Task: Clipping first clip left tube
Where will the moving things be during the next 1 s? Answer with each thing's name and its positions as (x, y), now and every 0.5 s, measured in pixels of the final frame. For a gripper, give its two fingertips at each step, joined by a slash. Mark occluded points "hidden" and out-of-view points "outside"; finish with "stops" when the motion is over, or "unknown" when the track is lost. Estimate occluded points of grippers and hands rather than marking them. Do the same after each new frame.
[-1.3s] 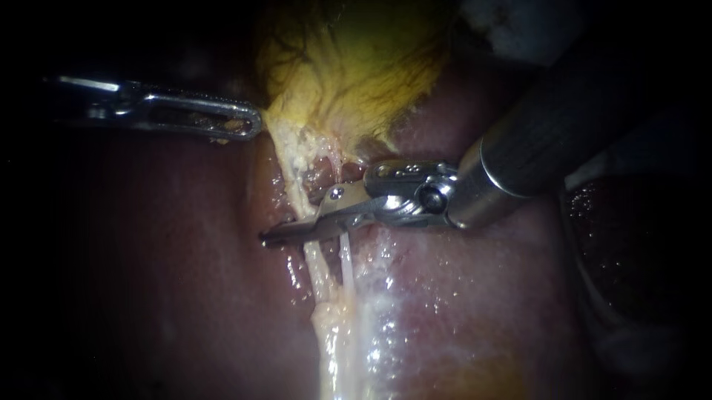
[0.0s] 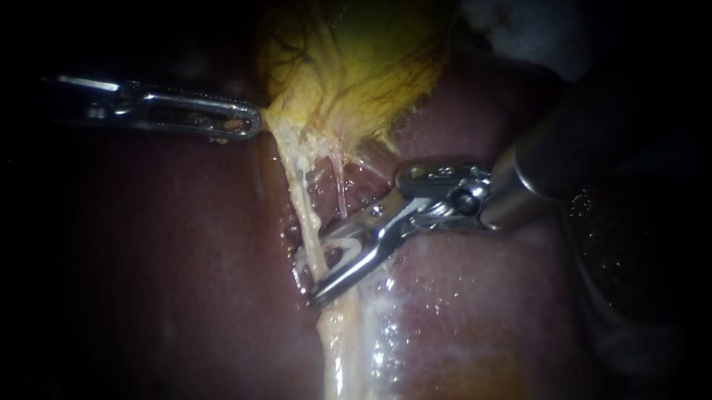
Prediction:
white surgical clip: (328, 259) (318, 292) (318, 317)
right gripper: (313, 303)/(293, 247) (306, 337)/(279, 290) (308, 362)/(278, 313)

